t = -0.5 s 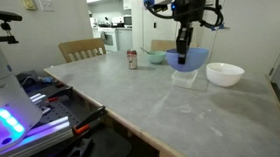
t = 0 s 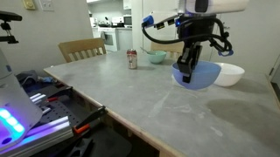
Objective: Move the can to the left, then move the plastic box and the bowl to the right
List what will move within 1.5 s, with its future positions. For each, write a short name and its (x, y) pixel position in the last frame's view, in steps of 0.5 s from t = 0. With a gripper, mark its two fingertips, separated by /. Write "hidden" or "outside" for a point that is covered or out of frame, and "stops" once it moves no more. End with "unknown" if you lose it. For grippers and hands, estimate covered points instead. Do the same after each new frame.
blue bowl: (196, 75) (200, 93) (197, 101) (198, 100)
gripper: (188, 81)/(188, 81) (186, 103)/(187, 102) (180, 110)/(181, 110) (180, 110)/(185, 105)

